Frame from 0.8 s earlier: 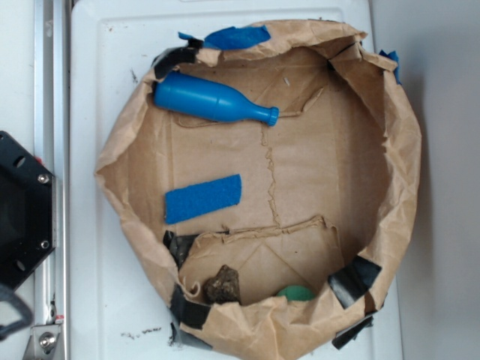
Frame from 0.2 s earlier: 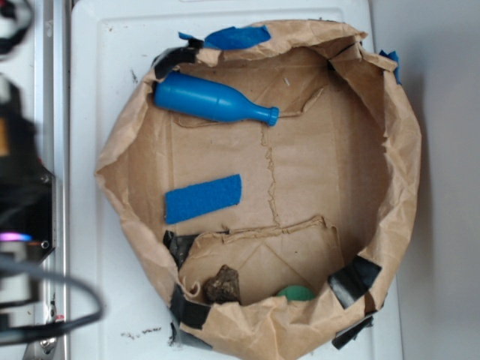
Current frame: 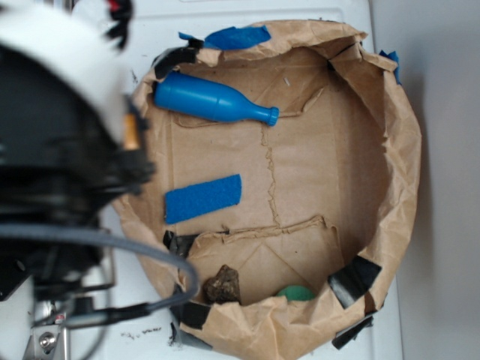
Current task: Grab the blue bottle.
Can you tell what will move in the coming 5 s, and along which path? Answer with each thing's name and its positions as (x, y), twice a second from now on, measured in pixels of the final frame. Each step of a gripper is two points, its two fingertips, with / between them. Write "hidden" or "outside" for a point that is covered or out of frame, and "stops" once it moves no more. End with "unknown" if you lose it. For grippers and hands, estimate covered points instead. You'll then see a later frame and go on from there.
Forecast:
robot's right gripper: (85, 158)/(86, 273) (186, 165)/(160, 266) (212, 156)/(153, 235) (214, 156)/(155, 235) (271, 134)/(221, 197) (273, 145)/(226, 195) (262, 121)/(220, 169) (256, 106)/(215, 156) (250, 92)/(211, 144) (245, 90)/(210, 141) (243, 103)/(211, 149)

